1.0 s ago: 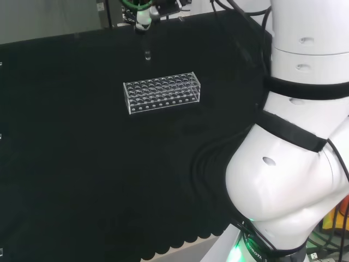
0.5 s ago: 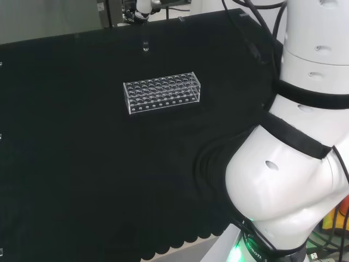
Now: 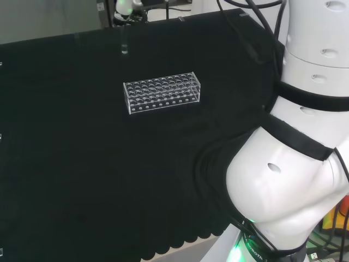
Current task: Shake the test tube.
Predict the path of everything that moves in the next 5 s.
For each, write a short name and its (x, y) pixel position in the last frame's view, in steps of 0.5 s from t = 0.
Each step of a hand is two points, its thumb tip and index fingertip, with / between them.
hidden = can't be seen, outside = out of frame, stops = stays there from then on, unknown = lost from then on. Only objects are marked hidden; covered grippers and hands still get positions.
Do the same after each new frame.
clear glass test tube: (124, 35) (107, 33) (149, 34) (189, 31) (209, 25) (185, 28) (145, 26) (127, 28) (157, 31) (199, 27) (207, 23)
robot hand: (121, 22)/(126, 20) (103, 20)/(109, 17) (145, 22)/(150, 19) (184, 19)/(189, 16) (203, 14)/(209, 11) (180, 17)/(185, 14) (141, 15)/(146, 12) (122, 17)/(127, 14) (152, 19)/(158, 16) (193, 15)/(199, 12) (201, 12)/(207, 9)

